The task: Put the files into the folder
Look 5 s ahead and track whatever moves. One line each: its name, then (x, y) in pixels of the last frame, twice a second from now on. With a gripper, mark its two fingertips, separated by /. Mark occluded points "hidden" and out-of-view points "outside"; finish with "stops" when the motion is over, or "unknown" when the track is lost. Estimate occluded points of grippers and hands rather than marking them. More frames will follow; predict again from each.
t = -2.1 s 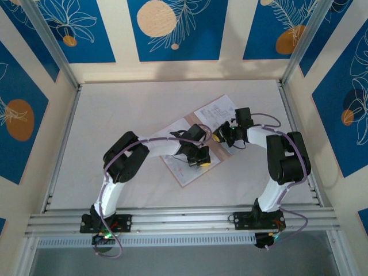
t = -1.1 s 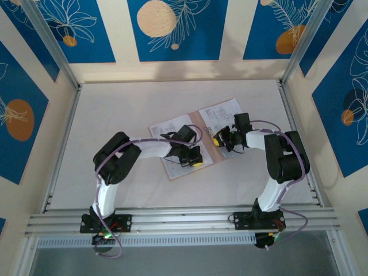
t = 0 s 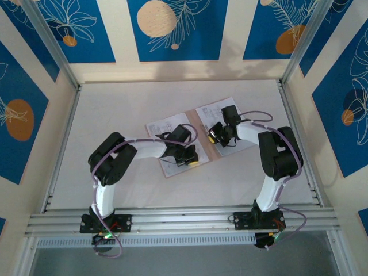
pink folder: (199, 136) (199, 135) (198, 135) (198, 135) (198, 135) (198, 137) (196, 140) (192, 142) (189, 142) stops
white printed sheet: (177, 144) (177, 144) (177, 144) (177, 144) (176, 145) (175, 146) (171, 146) (164, 142) stops
white printed sheet: (226, 126) (226, 126) (225, 126) (225, 126) (224, 126) (224, 128) (224, 132) (221, 141) (217, 143) stops
robot's left gripper: (197, 163)/(197, 163) (196, 163)/(196, 163) (196, 163)/(196, 163) (196, 163)/(196, 163) (196, 163)/(196, 163) (195, 164)/(195, 164) (188, 166)/(188, 166) (173, 165)/(173, 165) (170, 165)/(170, 165) (170, 166)/(172, 166) (139, 154)/(147, 150)
robot's right gripper: (211, 138)/(211, 139) (211, 139)/(211, 139) (211, 139)/(211, 139) (210, 139)/(210, 139) (210, 138)/(210, 139) (210, 134)/(213, 137) (211, 143)/(214, 146) (204, 153)/(206, 155) (192, 160)/(193, 160) (190, 163)/(191, 163) (191, 164)/(191, 164)

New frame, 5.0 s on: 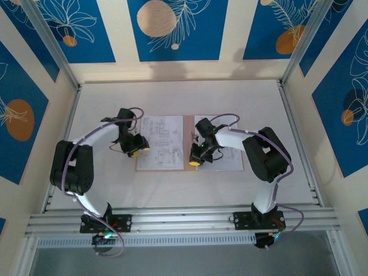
pink folder: (189, 143) (189, 143) (189, 143) (189, 143) (189, 143) (190, 142) (190, 142) (179, 142) (181, 140) (187, 138) (190, 141)
white printed sheet: (162, 143) (162, 143) (161, 143) (161, 144) (161, 142) (162, 140) (163, 137) (154, 134) hidden hidden hidden
white printed sheet: (218, 143) (218, 143) (218, 143) (218, 143) (218, 143) (218, 144) (217, 146) (203, 146) (198, 145) (195, 145) hidden
robot's left gripper: (140, 154)/(147, 150) (134, 162)/(143, 158) (135, 165)/(144, 161) (136, 166)/(145, 161) (138, 165)/(146, 161) (147, 158)/(150, 156) (149, 155)/(149, 154) (138, 152)/(138, 152) (142, 147)/(142, 147) (169, 145)/(176, 146) (205, 156)/(215, 159)
robot's right gripper: (191, 164)/(192, 164) (191, 164)/(192, 164) (191, 164)/(191, 164) (190, 164)/(191, 164) (191, 164)/(192, 165) (191, 165)/(191, 165) (190, 164)/(193, 165) (220, 147)/(224, 150) (218, 158)/(219, 159) (217, 158)/(218, 158) (218, 155)/(220, 156)

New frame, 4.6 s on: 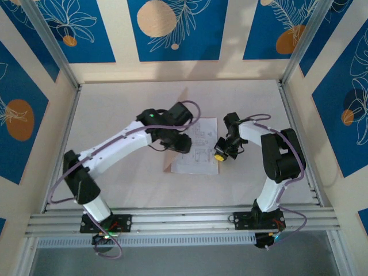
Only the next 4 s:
robot's left gripper: (179, 147)/(187, 149) (208, 157)/(218, 160) (211, 154)/(227, 157) (165, 133)/(183, 128) (126, 141)/(148, 139) (109, 146)/(132, 145) (104, 144)/(125, 145) (108, 130)/(129, 131) (106, 132)/(126, 132)
robot's right gripper: (217, 158)/(218, 158) (219, 152)/(221, 153) (231, 139)/(246, 149) (247, 131)/(267, 138) (244, 138)/(263, 142) (237, 129)/(256, 131) stops

